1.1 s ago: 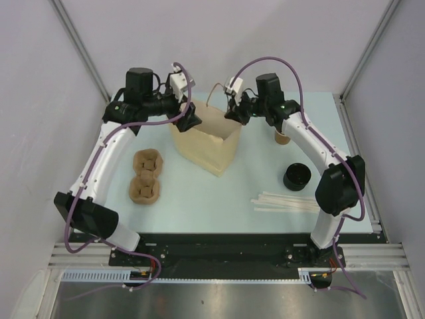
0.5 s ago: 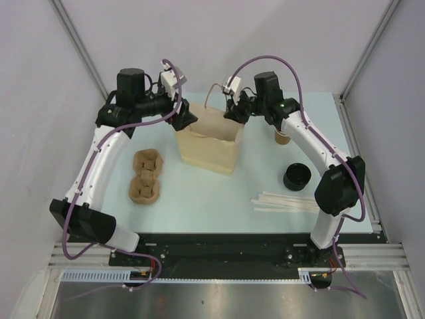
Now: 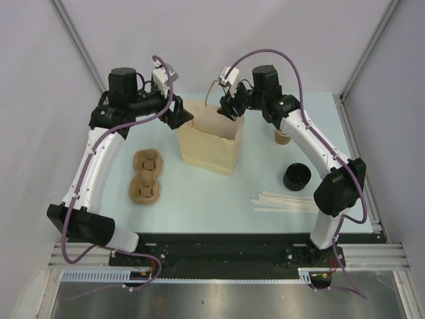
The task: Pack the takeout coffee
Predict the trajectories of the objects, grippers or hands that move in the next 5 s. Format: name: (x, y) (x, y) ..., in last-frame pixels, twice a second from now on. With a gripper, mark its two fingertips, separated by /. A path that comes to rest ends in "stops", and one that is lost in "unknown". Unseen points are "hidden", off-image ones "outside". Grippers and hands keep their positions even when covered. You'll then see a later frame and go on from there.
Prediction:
white wrapped straw: (286, 211) (286, 211) (286, 211) (286, 211) (286, 211) (286, 211) (286, 211) (283, 210) (266, 188) (242, 130) (229, 71)
robot's left gripper: (178, 99)/(193, 115) (172, 95)/(187, 109) (172, 100)/(187, 114) (171, 104)/(186, 117) (168, 106)/(184, 119) (168, 108)/(185, 121) (168, 110)/(185, 123) (167, 109)/(184, 122) (167, 105)/(184, 118) (170, 92)/(186, 105) (185, 53)/(196, 73)
robot's right gripper: (218, 111)/(223, 99) (222, 106)/(234, 83) (271, 177)/(275, 166) (269, 215)/(270, 207) (269, 214)/(270, 206) (270, 214)/(270, 207) (268, 213)/(268, 208) (266, 214)/(266, 214) (247, 188)/(247, 188) (231, 99)/(231, 99) (229, 47)/(229, 47)

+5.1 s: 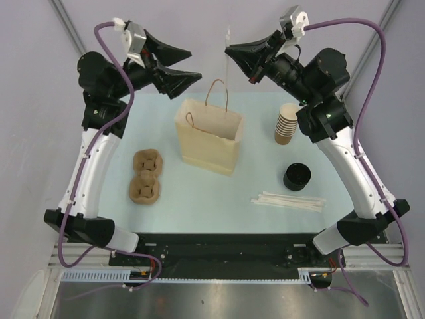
white wrapped straw: (227, 61) (221, 70) (217, 83) (212, 96) (209, 107) (207, 113) (205, 114) (202, 112) (208, 131) (210, 136) (211, 138)
robot's left gripper: (192, 54)/(201, 73) (217, 61)/(221, 75) (225, 67)/(225, 67) (223, 79)/(223, 79) (220, 97)/(220, 97) (216, 114)/(216, 114) (214, 114)/(214, 115) (211, 108)/(211, 110) (207, 111)/(208, 118) (206, 93)/(210, 107) (155, 57)/(171, 73)
robot's right gripper: (227, 47)/(227, 47) (222, 51)/(222, 51) (221, 54)/(222, 53) (231, 67)/(255, 46) (243, 78)/(266, 60) (245, 80)/(268, 63) (245, 82)/(268, 66) (245, 82)/(268, 66) (244, 82)/(268, 66) (244, 82)/(268, 66) (262, 80)/(285, 72)

